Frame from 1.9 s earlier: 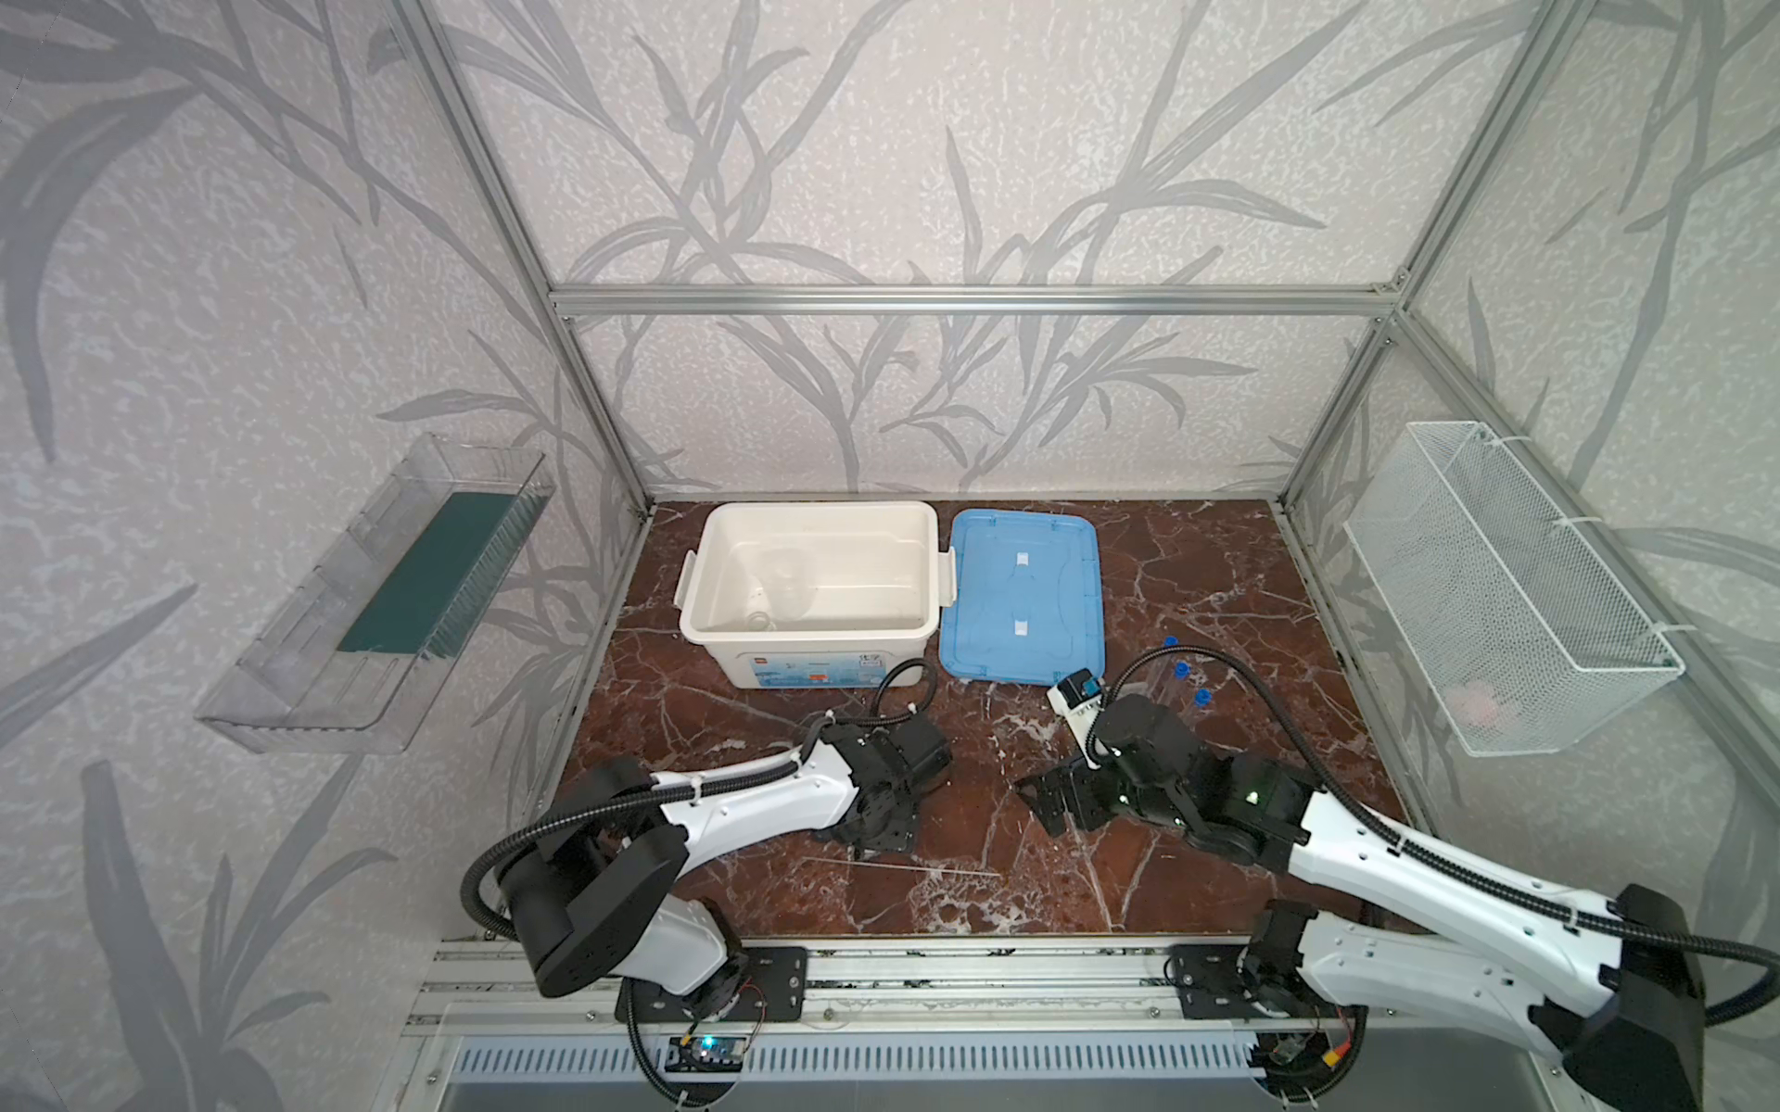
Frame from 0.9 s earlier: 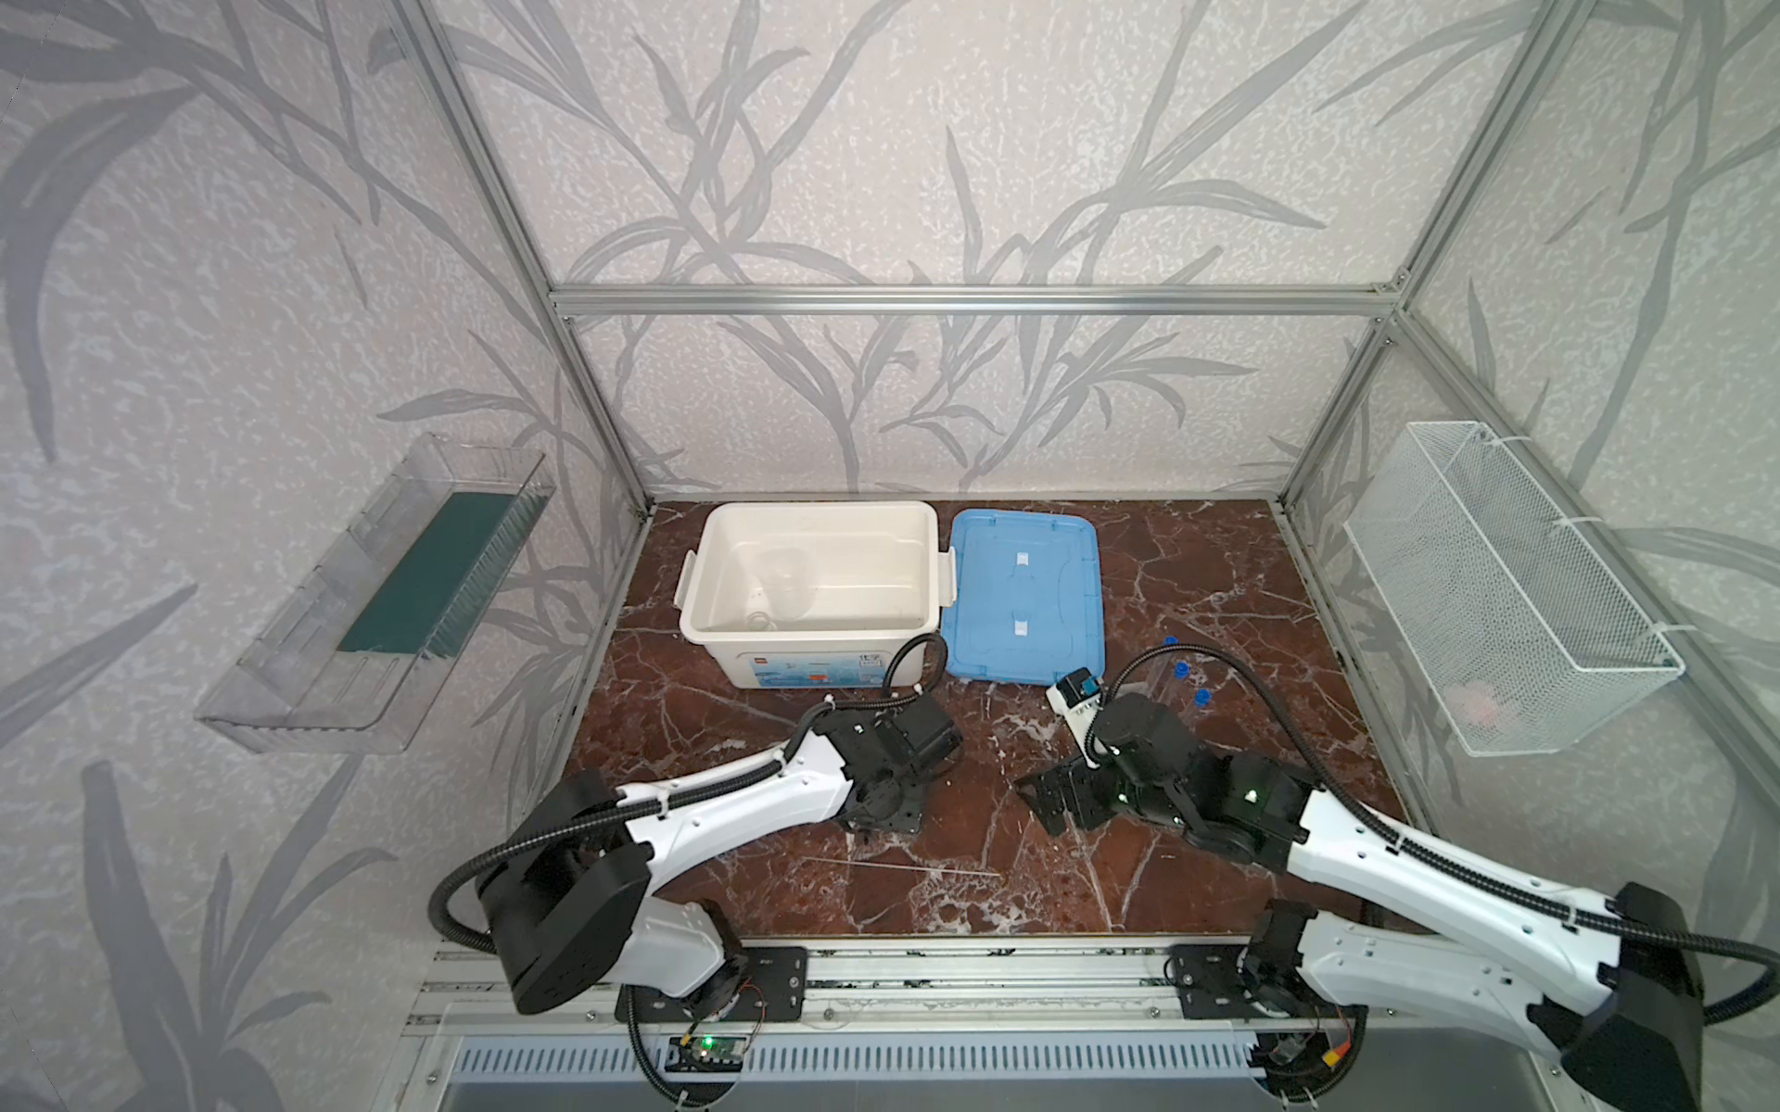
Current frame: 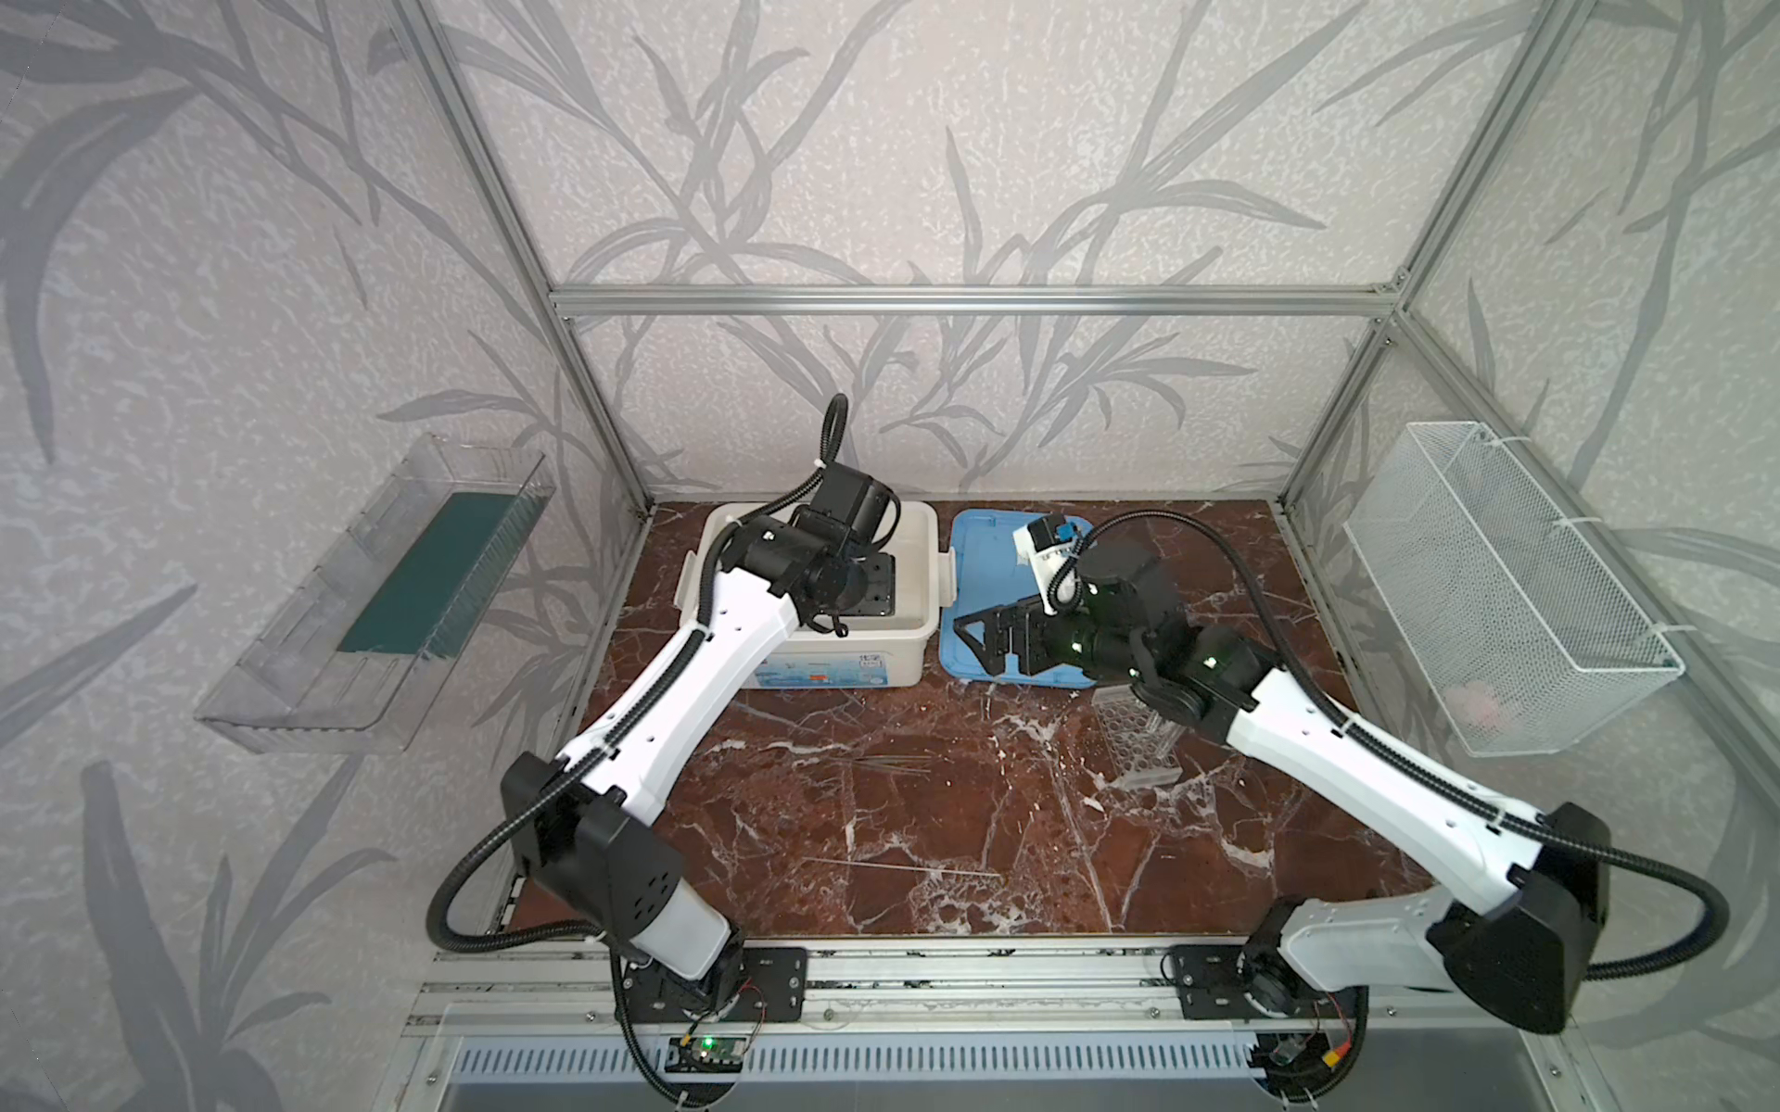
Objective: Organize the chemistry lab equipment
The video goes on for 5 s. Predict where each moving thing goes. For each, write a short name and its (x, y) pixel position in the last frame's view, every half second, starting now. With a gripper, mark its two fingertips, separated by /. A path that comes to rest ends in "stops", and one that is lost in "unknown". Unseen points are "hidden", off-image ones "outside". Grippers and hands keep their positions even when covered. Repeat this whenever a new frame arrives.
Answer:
left gripper: (845, 609)/(890, 609) (832, 587)/(871, 587) (837, 592)/(873, 592) (835, 601)/(872, 601) (834, 606)/(871, 606) (834, 614)/(868, 614) (830, 612)/(870, 612) (827, 612)/(874, 612) (826, 588)/(876, 587) (838, 616)/(888, 606) (858, 688)/(908, 667)
right gripper: (954, 625)/(993, 670) (893, 584)/(932, 625) (884, 584)/(918, 623) (883, 586)/(918, 624) (885, 598)/(920, 635) (890, 609)/(923, 642) (895, 606)/(929, 640) (901, 600)/(935, 636) (922, 599)/(957, 641) (961, 625)/(999, 671) (1005, 667)/(1045, 716)

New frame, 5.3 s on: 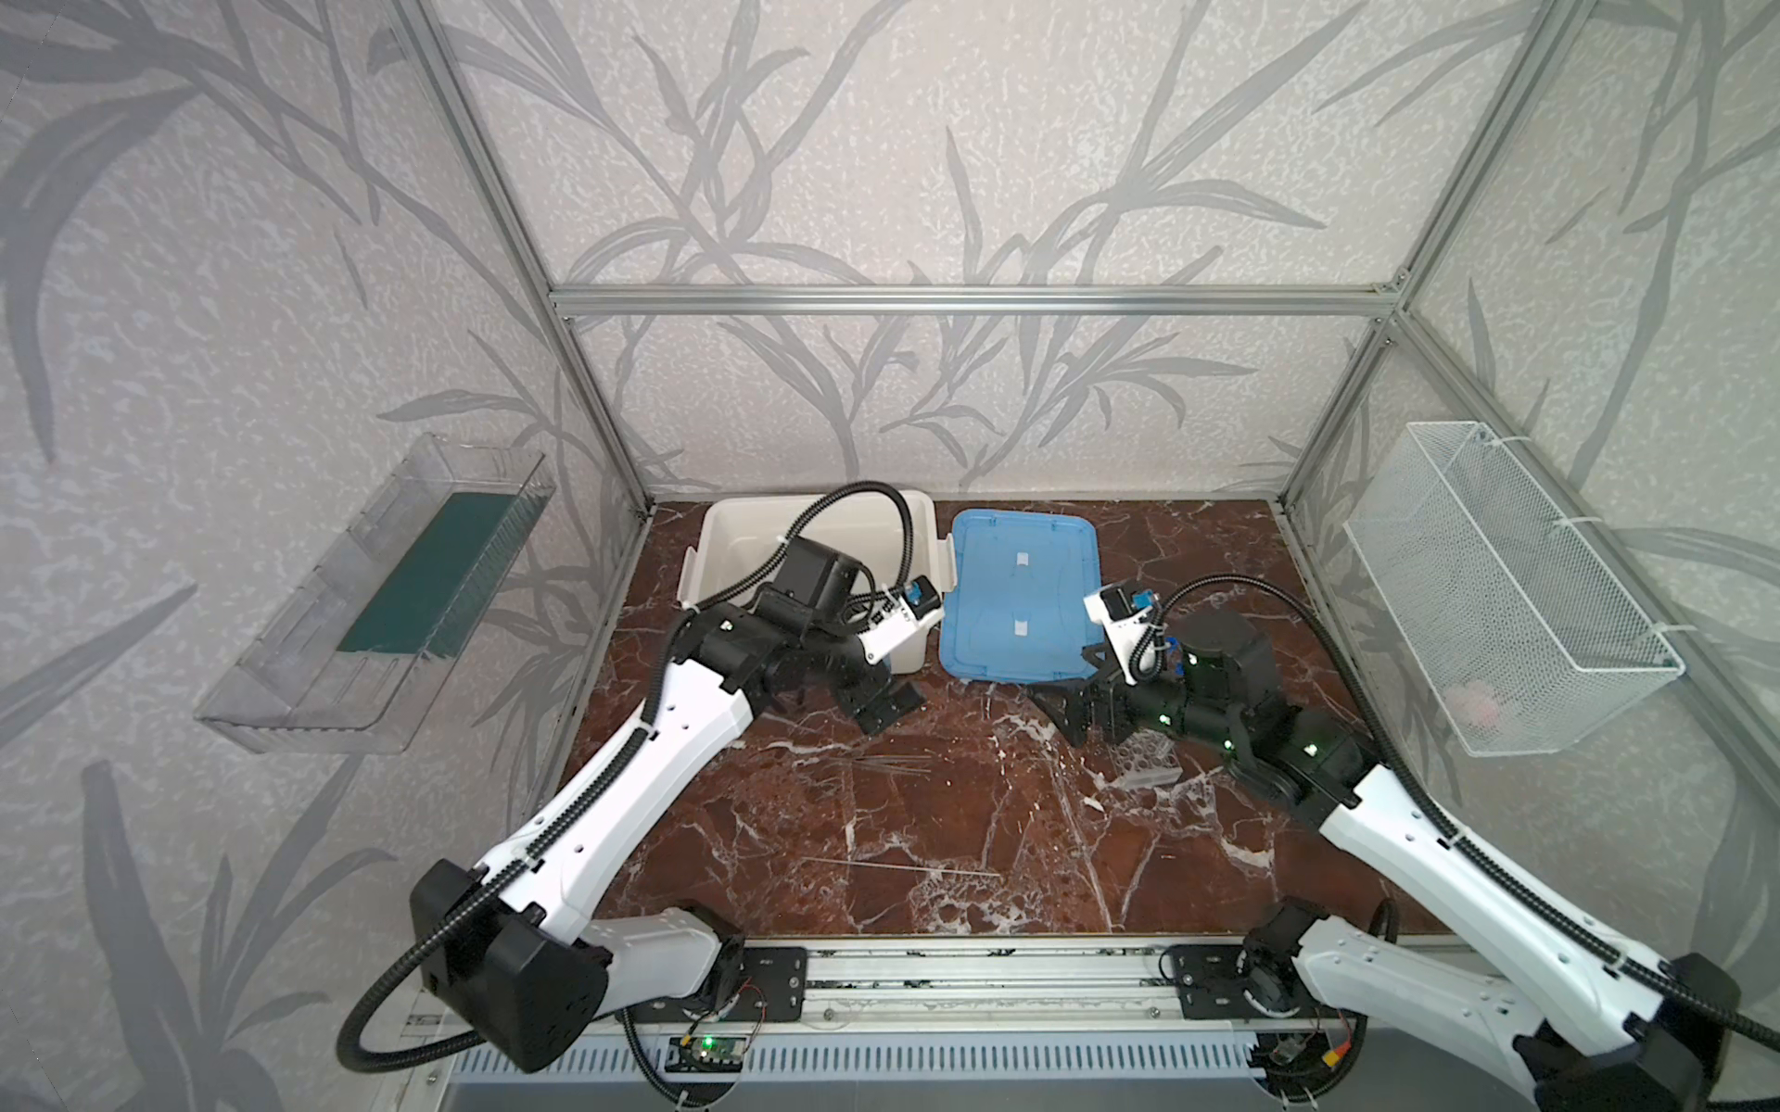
left gripper: (871, 731)/(921, 703) (876, 785)/(907, 755) (881, 840)/(893, 807) (893, 887)/(898, 853) (896, 903)/(898, 873) (898, 901)/(901, 873) (901, 898)/(901, 880) (901, 896)/(901, 883) (901, 895)/(901, 884) (892, 877)/(892, 866) (873, 739)/(873, 728)
right gripper: (1032, 692)/(1074, 742) (1037, 699)/(1079, 749) (1042, 705)/(1084, 755) (1074, 701)/(1110, 753) (1074, 717)/(1110, 773) (1071, 723)/(1107, 776) (1071, 725)/(1107, 778) (1071, 728)/(1107, 781) (1071, 728)/(1107, 781) (1071, 728)/(1107, 781) (1054, 692)/(1090, 742)

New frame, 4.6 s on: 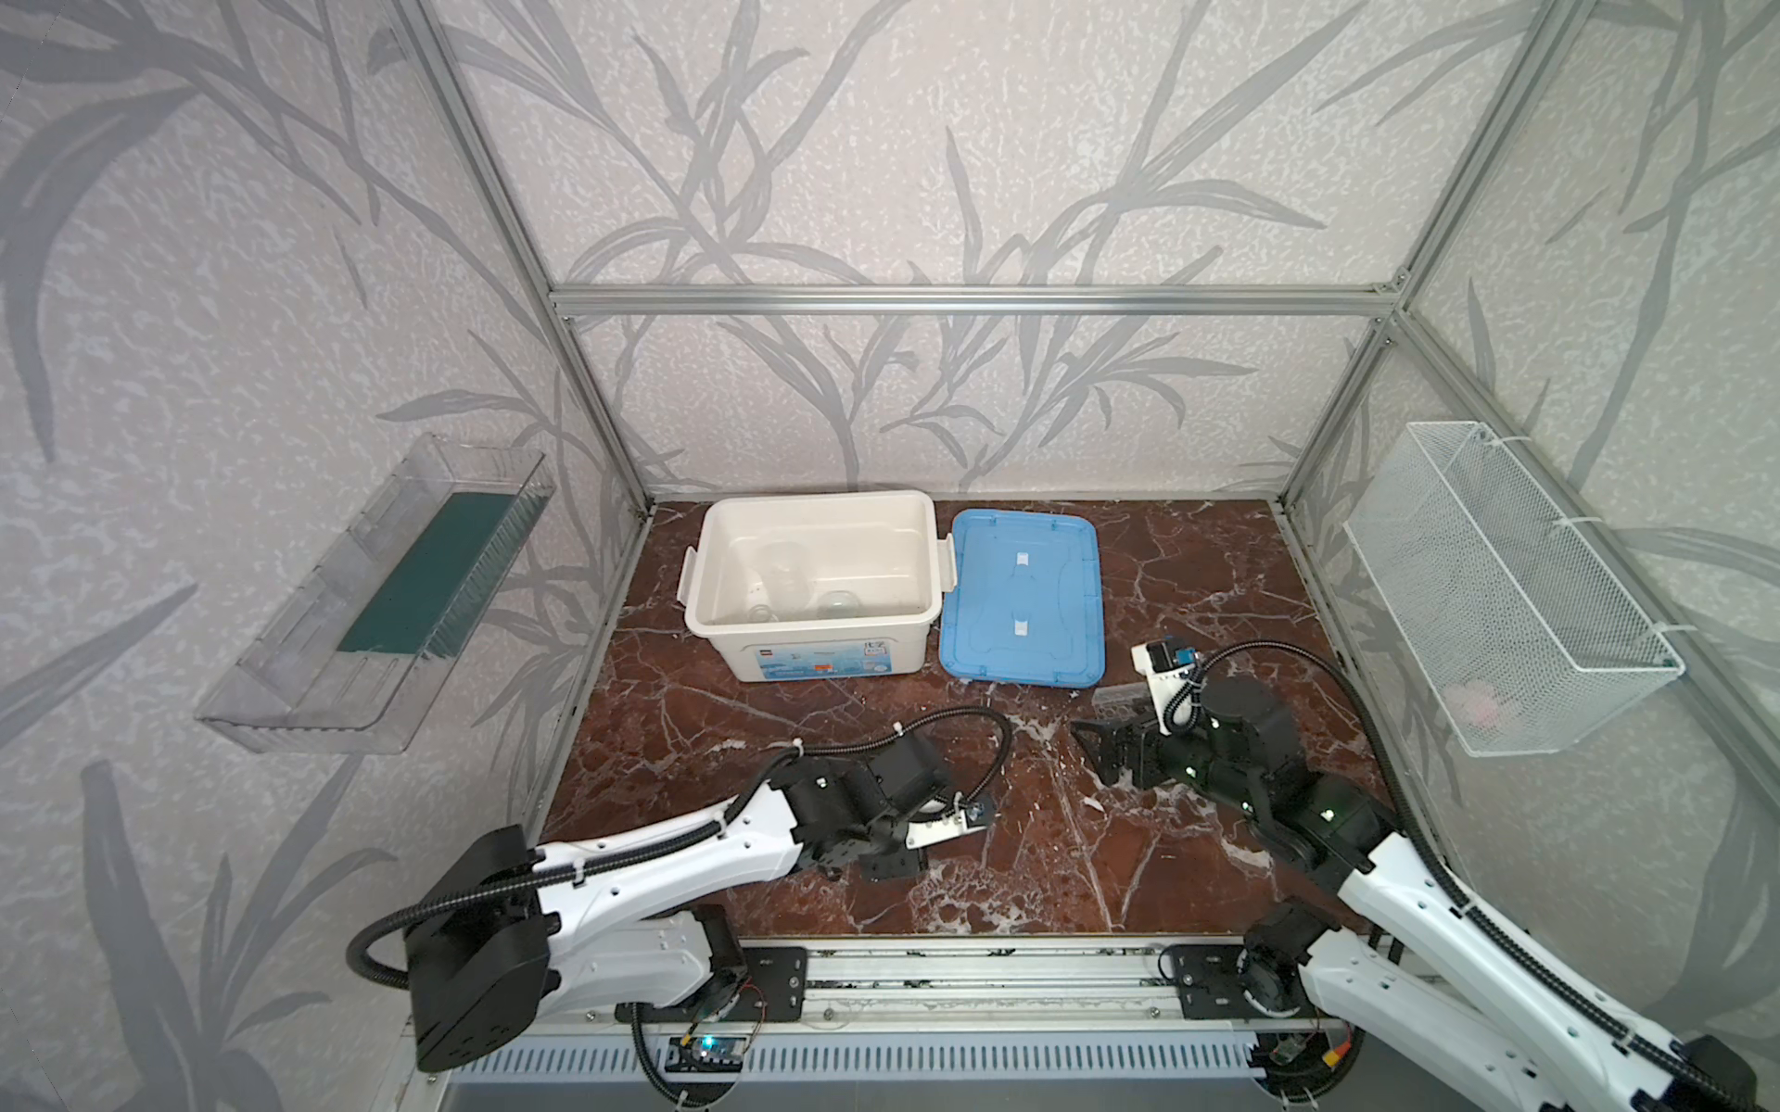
left gripper: (890, 873)/(890, 862) (867, 714)/(867, 703) (837, 614)/(837, 603) (815, 615)/(815, 604) (815, 631)/(815, 620) (822, 626)/(822, 615) (824, 617)/(824, 606) (826, 617)/(826, 606) (829, 620)/(829, 598) (829, 617)/(829, 589) (821, 642)/(827, 609)
right gripper: (1071, 728)/(1107, 781) (1047, 682)/(1085, 733) (1017, 641)/(1061, 693) (999, 635)/(1044, 685) (990, 625)/(1037, 678) (988, 630)/(1030, 681) (984, 635)/(1023, 682) (979, 639)/(1018, 684) (982, 637)/(1021, 684) (985, 637)/(1023, 684) (1013, 649)/(1052, 700)

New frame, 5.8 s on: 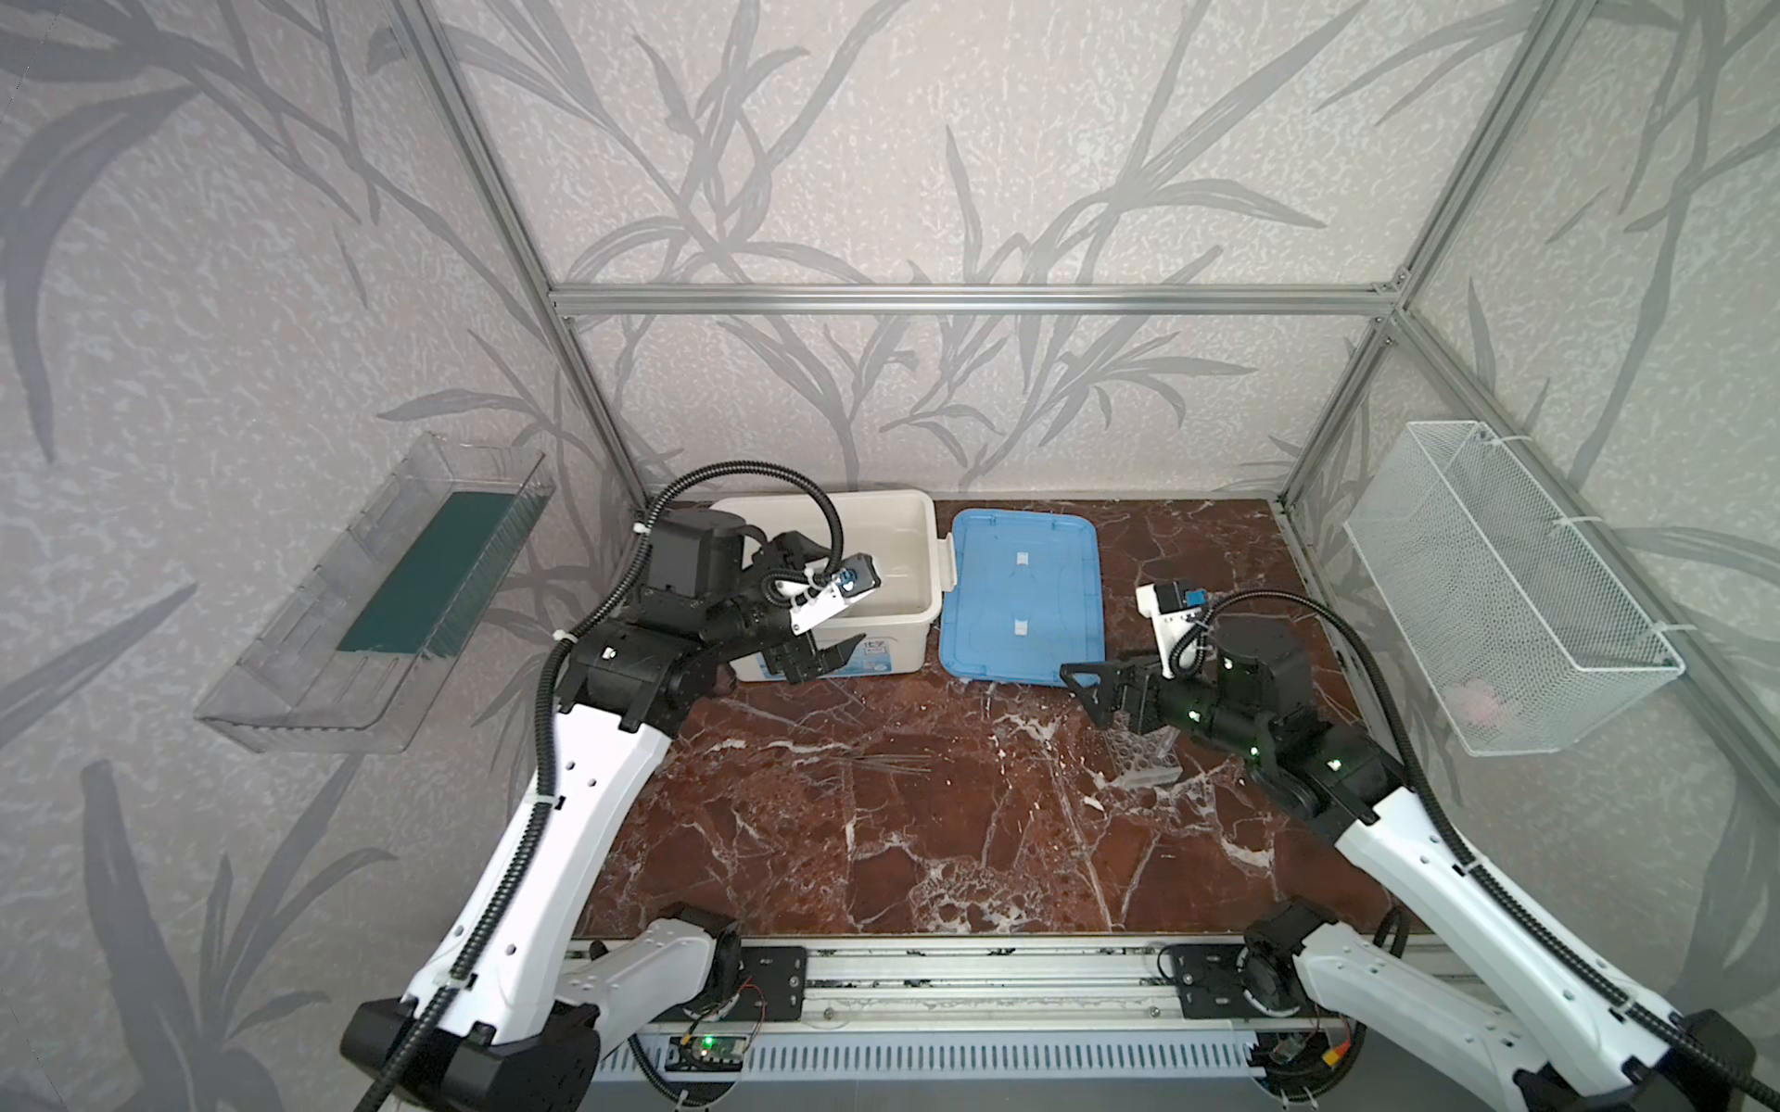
left gripper: (809, 681)/(823, 639) (841, 780)/(845, 748) (857, 797)/(858, 768) (867, 794)/(867, 768) (871, 782)/(871, 764) (872, 778)/(872, 767) (873, 773)/(873, 762) (863, 706)/(865, 695) (853, 600)/(859, 591) (870, 561)/(881, 553) (886, 556)/(899, 551)
right gripper: (1060, 670)/(1099, 726) (1061, 687)/(1100, 742) (1045, 702)/(1089, 751) (1037, 714)/(1084, 759) (1042, 716)/(1089, 764) (1047, 713)/(1092, 764) (1050, 710)/(1093, 763) (1043, 697)/(1086, 749) (1019, 670)/(1068, 721) (994, 634)/(1042, 687) (990, 626)/(1036, 677)

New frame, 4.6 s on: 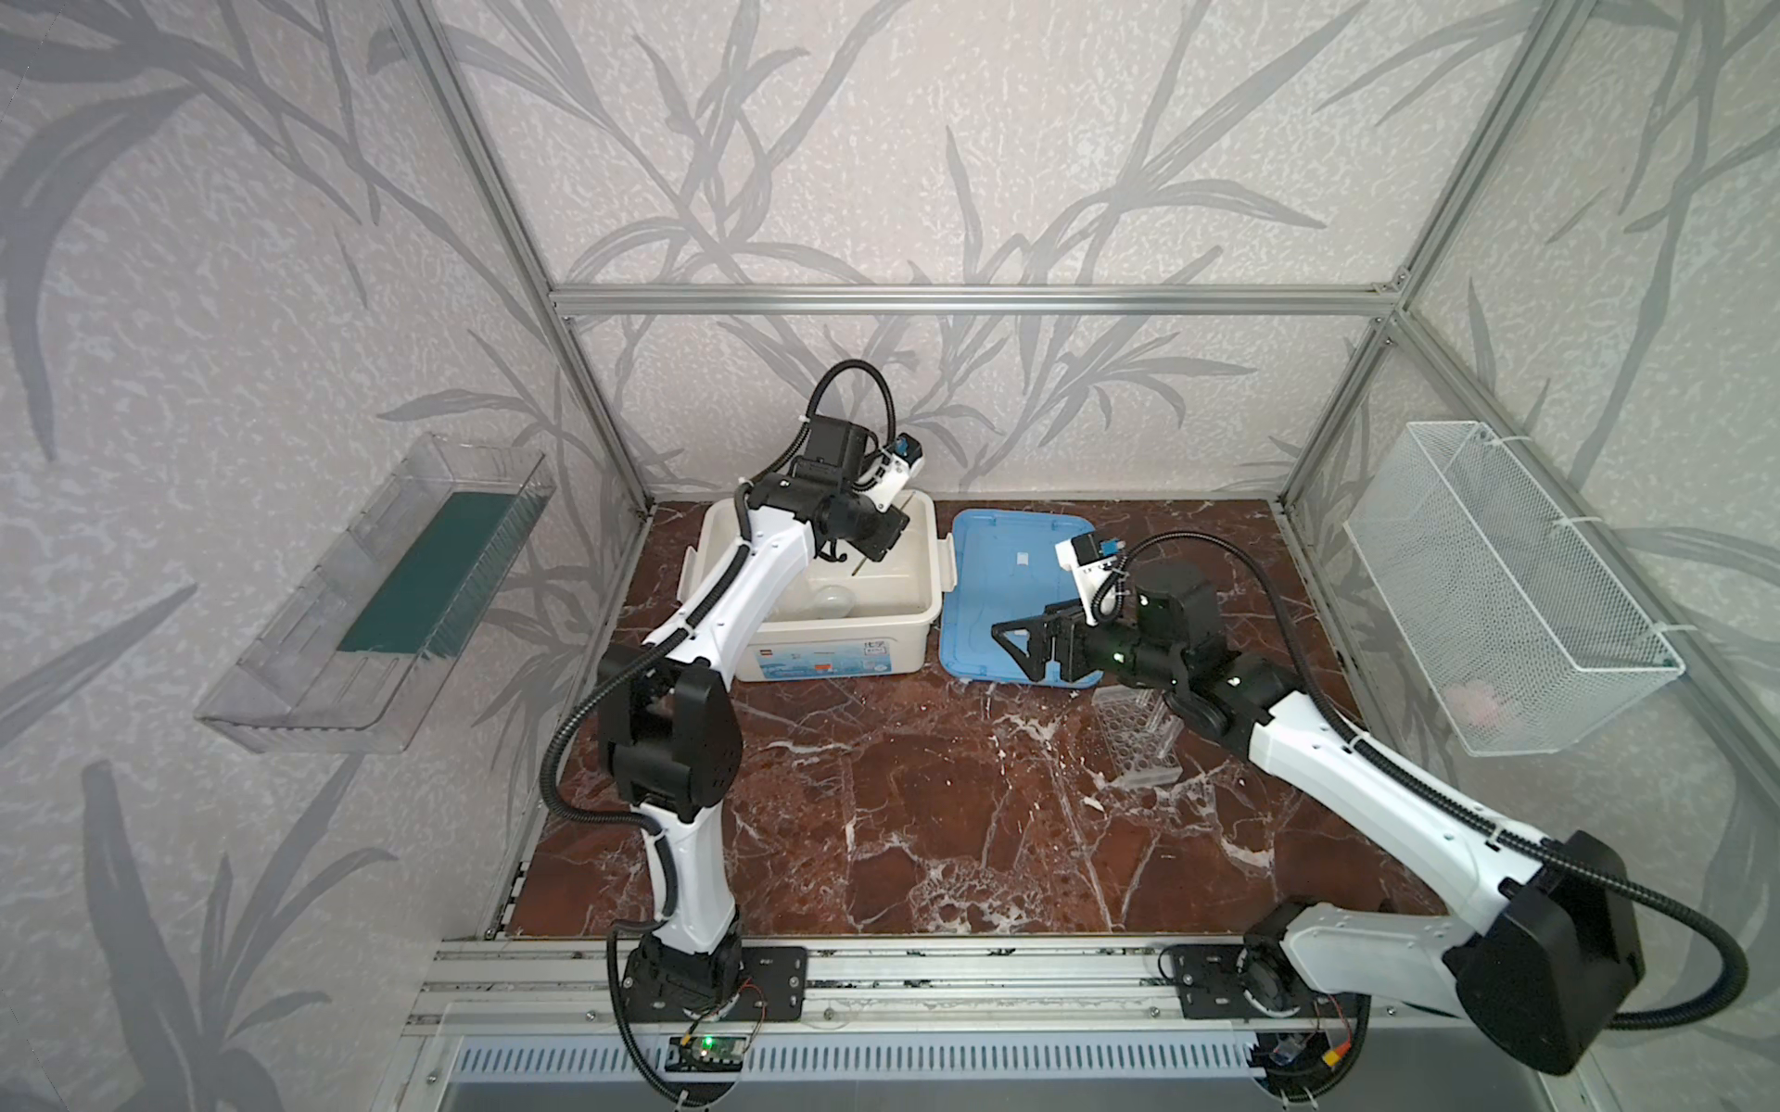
left gripper: (873, 556)/(884, 548) (890, 556)/(903, 552) (895, 572)/(909, 569) (893, 591)/(907, 588) (893, 600)/(907, 597) (887, 603)/(914, 600) (878, 597)/(913, 594) (885, 559)/(915, 532) (904, 591)/(931, 554) (926, 642)/(952, 600) (947, 693)/(972, 647)
right gripper: (990, 628)/(1037, 681) (990, 626)/(1035, 676) (992, 630)/(1035, 680) (993, 631)/(1035, 681) (993, 633)/(1035, 683) (995, 636)/(1035, 684) (998, 634)/(1037, 686) (1018, 618)/(1055, 669) (1041, 611)/(1069, 651) (1064, 606)/(1081, 634) (1086, 601)/(1093, 618)

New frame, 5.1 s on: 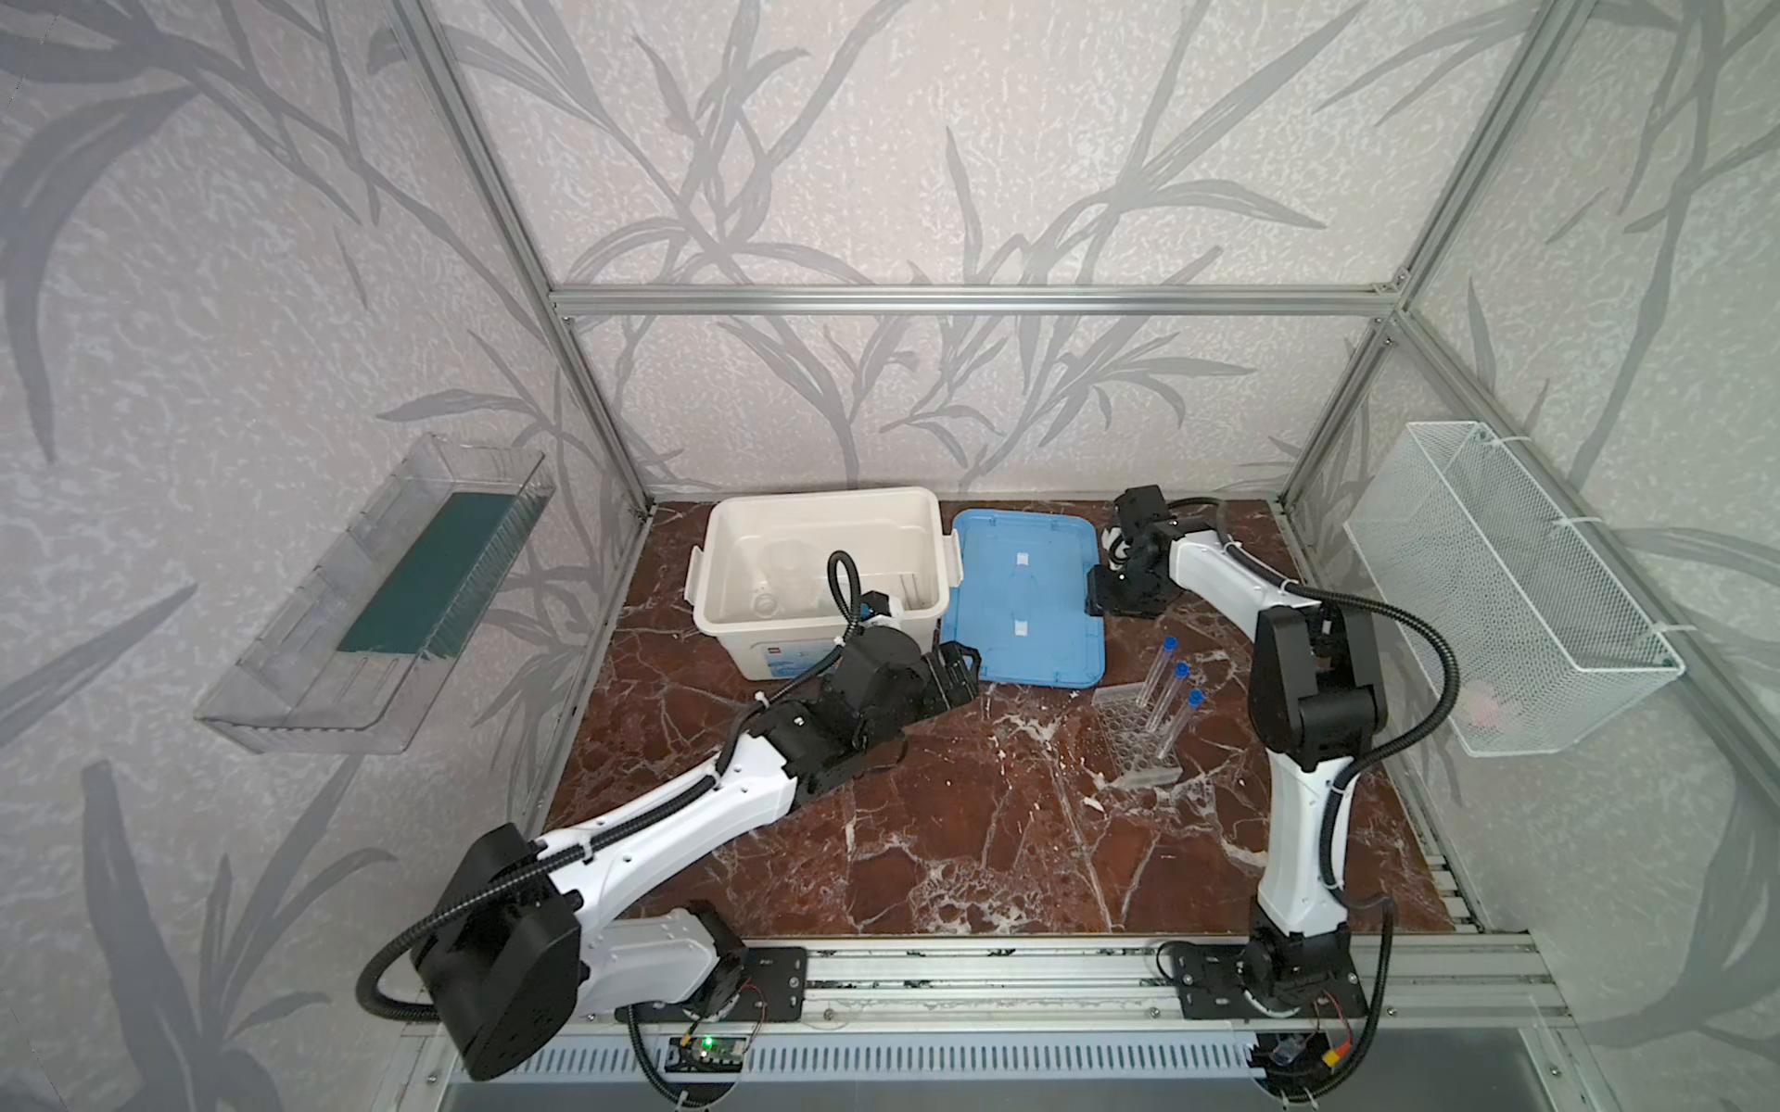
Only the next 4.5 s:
blue plastic lid: (1021, 595) (1021, 595) (1021, 595) (1021, 599) (1029, 583) (1041, 555) (1061, 524) (1075, 503) (1069, 515) (1065, 523)
left gripper: (951, 703)/(976, 656) (962, 707)/(985, 658) (969, 708)/(991, 659) (971, 706)/(993, 659) (971, 706)/(993, 657) (979, 708)/(1003, 656) (987, 708)/(1015, 653) stops
right gripper: (1090, 600)/(1096, 614) (1090, 599)/(1096, 614) (1089, 595)/(1095, 611) (1086, 591)/(1090, 602) (1093, 569)/(1096, 578) (1110, 543)/(1113, 551) (1140, 524)/(1143, 534) (1167, 523)/(1170, 534) (1161, 552)/(1164, 563) (1157, 570)/(1160, 581)

